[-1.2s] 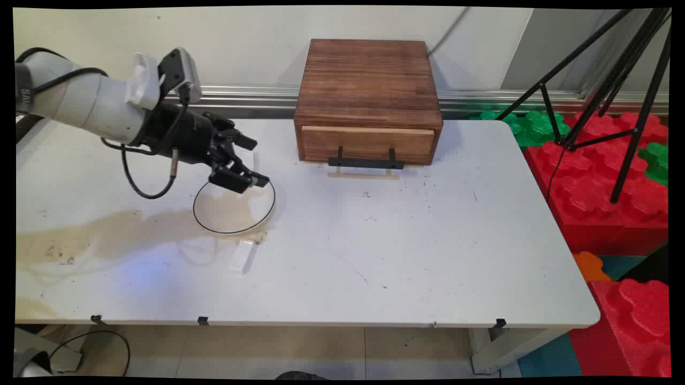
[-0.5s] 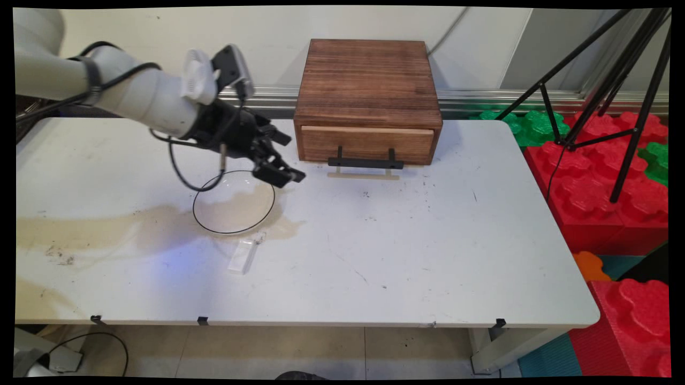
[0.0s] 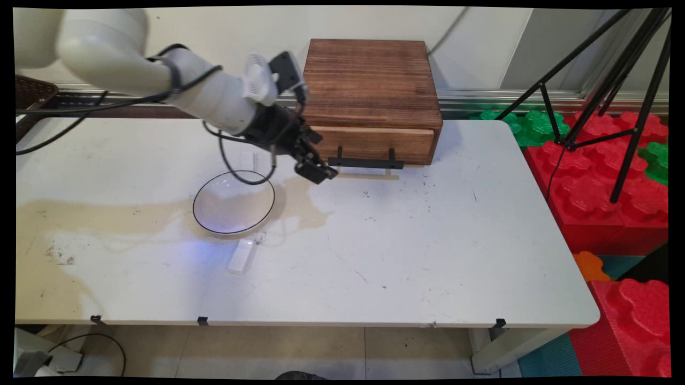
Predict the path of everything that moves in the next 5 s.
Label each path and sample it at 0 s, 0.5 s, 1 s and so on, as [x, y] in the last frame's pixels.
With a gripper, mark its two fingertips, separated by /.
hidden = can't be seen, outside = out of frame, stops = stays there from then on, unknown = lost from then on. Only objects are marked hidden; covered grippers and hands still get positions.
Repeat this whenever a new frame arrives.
wooden drawer with black handle: [367, 118] [367, 118] [367, 118] [367, 118] [367, 118] [367, 122] [367, 128] [368, 138] [368, 150] [369, 163] [369, 175]
black two-finger gripper: [321, 138]/[336, 173] [339, 143]/[353, 178] [358, 149]/[369, 182] [365, 153]/[376, 184] [367, 159]/[378, 189] [368, 164]/[379, 195] [366, 172]/[377, 204] [363, 183]/[374, 217] [360, 200]/[370, 236] [358, 218]/[368, 257] [356, 236]/[367, 278]

